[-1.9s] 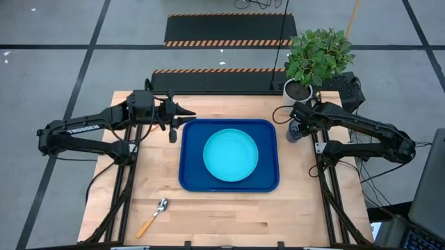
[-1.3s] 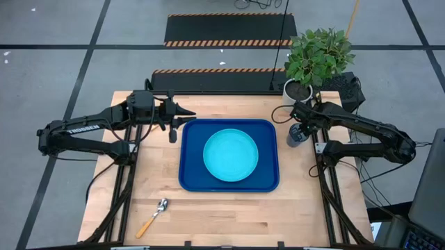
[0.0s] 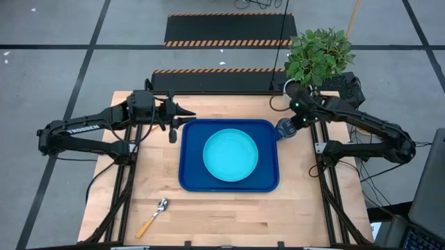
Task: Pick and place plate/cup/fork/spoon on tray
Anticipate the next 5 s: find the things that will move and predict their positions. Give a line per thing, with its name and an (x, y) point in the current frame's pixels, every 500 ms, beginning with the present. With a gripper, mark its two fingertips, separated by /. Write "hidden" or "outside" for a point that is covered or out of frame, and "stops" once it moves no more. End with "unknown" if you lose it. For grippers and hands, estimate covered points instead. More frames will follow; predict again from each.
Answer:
translucent blue cup: (284, 129) (273, 124) (268, 123) (264, 124) (261, 125) stops
robot's right gripper: (291, 124)/(291, 124) (280, 120)/(280, 120) (270, 116)/(270, 116) (268, 116)/(268, 116) (266, 118)/(266, 118) (267, 118)/(267, 118) (268, 121)/(268, 121) (266, 121)/(267, 120) (266, 120)/(269, 118) (268, 116)/(272, 114) (265, 113)/(268, 109)

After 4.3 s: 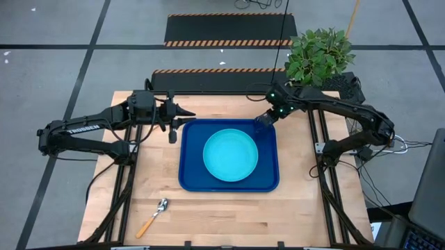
robot's left gripper: (196, 115)/(196, 118) (192, 112)/(193, 115) (173, 103)/(175, 105) (160, 108)/(163, 110) (160, 108)/(162, 110) (160, 110)/(162, 112) (160, 117)/(162, 119) (161, 120)/(162, 123) stops
robot's right gripper: (267, 117)/(271, 115) (271, 113)/(275, 110) (254, 118)/(256, 113) (259, 119)/(261, 114) (258, 121)/(260, 116) stops

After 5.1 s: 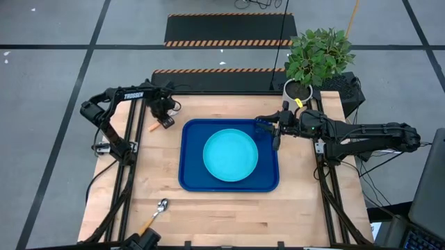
fork with wooden handle: (165, 119) (165, 117) (172, 116) (182, 129) (190, 142) (192, 151) (190, 157) (190, 157) (190, 156) stops
robot's left gripper: (162, 120)/(164, 122) (163, 119)/(164, 120) (169, 117)/(170, 118) (180, 131)/(182, 131) (191, 145)/(192, 145) (194, 153)/(195, 153) (189, 159)/(191, 159) (189, 159)/(191, 159) (187, 158)/(189, 158) (189, 160)/(191, 160) (191, 156)/(193, 156)
robot's right gripper: (258, 122)/(260, 117) (258, 122)/(260, 117) (258, 121)/(260, 116) (265, 124)/(267, 119) (284, 124)/(285, 119) (294, 128)/(294, 123) stops

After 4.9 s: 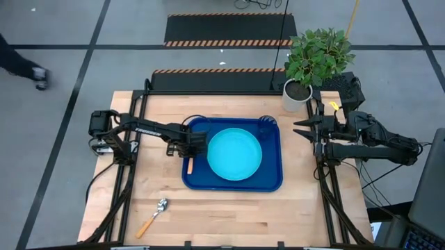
robot's left gripper: (191, 156)/(193, 156) (190, 158)/(194, 158) (190, 160)/(194, 160) (194, 158)/(198, 158) (197, 154)/(200, 154) (192, 148)/(196, 148) (197, 148)/(200, 149) (200, 148)/(200, 148) (203, 149)/(203, 149) (208, 150)/(208, 150) (208, 153)/(208, 153)

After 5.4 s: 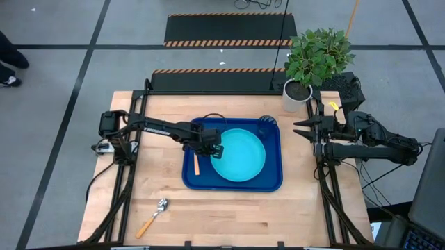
robot's left gripper: (209, 155)/(209, 155) (206, 155)/(206, 155) (199, 160)/(199, 160) (202, 169)/(202, 169) (200, 174)/(200, 174) (197, 174)/(197, 174) (202, 175)/(202, 175) (199, 175)/(199, 175) (199, 175)/(199, 175) (197, 176)/(197, 176) (195, 171)/(195, 171)

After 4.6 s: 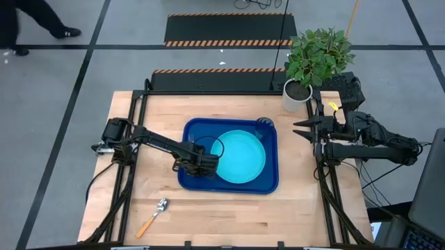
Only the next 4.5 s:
robot's left gripper: (196, 176)/(196, 176) (194, 170)/(194, 170) (197, 170)/(197, 170) (196, 173)/(196, 173) (196, 174)/(196, 174) (193, 174)/(193, 174) (194, 176)/(194, 176) (179, 203)/(181, 204) (157, 217)/(164, 219) (151, 222)/(157, 225)

